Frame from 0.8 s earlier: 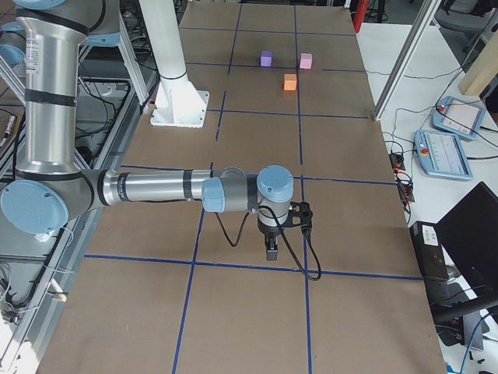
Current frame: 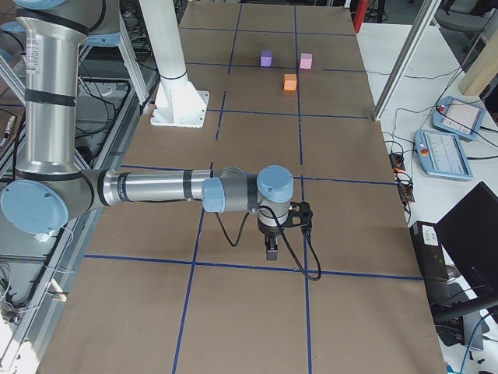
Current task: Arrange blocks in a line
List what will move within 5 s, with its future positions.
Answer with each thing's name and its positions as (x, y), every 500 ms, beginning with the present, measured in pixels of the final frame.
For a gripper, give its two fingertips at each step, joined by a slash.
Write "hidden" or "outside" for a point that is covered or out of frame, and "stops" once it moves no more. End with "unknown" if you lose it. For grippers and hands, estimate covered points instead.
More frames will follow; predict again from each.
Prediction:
orange block: (290, 82) (290, 82) (290, 82) (290, 82) (290, 82) (292, 75) (294, 68) (294, 61) (292, 57) (290, 56) (288, 58)
right gripper: outside (297, 29)/(297, 25) (296, 47)/(296, 43) (293, 73)/(293, 68) (291, 83)/(291, 78) (291, 79)/(291, 73) (292, 72)/(293, 66) (291, 66)/(292, 60) (288, 61)/(290, 55) (289, 55)/(290, 50) (291, 49)/(292, 44)

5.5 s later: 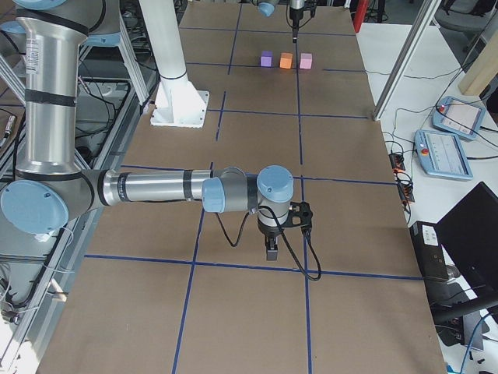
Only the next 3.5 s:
right gripper: (294, 43)/(295, 38) (296, 13)/(296, 9) outside outside outside outside outside outside

